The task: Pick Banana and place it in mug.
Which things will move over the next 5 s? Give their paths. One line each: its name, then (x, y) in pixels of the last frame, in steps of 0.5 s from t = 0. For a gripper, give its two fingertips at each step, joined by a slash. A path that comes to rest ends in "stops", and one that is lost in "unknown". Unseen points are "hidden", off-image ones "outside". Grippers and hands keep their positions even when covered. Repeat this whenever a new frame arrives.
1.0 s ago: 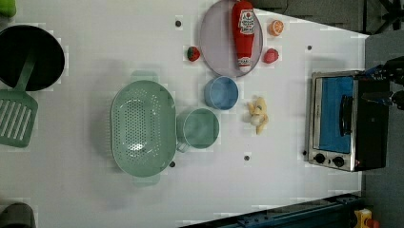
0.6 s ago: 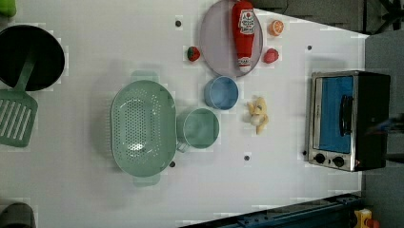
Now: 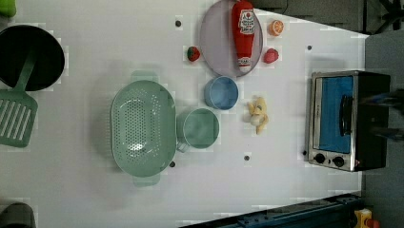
peeled yellow toy banana: (258, 115) (258, 115) (258, 115) (259, 117) (259, 114) (284, 112) (321, 111) (351, 110) (326, 116) (272, 128) (217, 140)
black robot gripper: (359, 101)/(370, 130) (284, 120)/(301, 140) (269, 113)/(284, 131) (253, 120)/(268, 136) (252, 117)/(263, 128) (276, 116)/(286, 125) (312, 116)/(323, 126) (341, 116)/(353, 128) (315, 124)/(329, 136) (260, 135)/(274, 147) (206, 146)/(218, 157)

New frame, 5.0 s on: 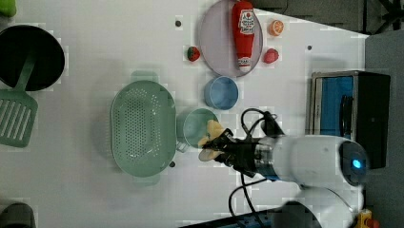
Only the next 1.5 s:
peeled yellow toy banana: (213, 140) (203, 134) (199, 129) (199, 129)
black robot gripper: (201, 147)/(214, 158) (194, 135)/(208, 152) (214, 118)/(230, 144) (261, 123)/(280, 152)

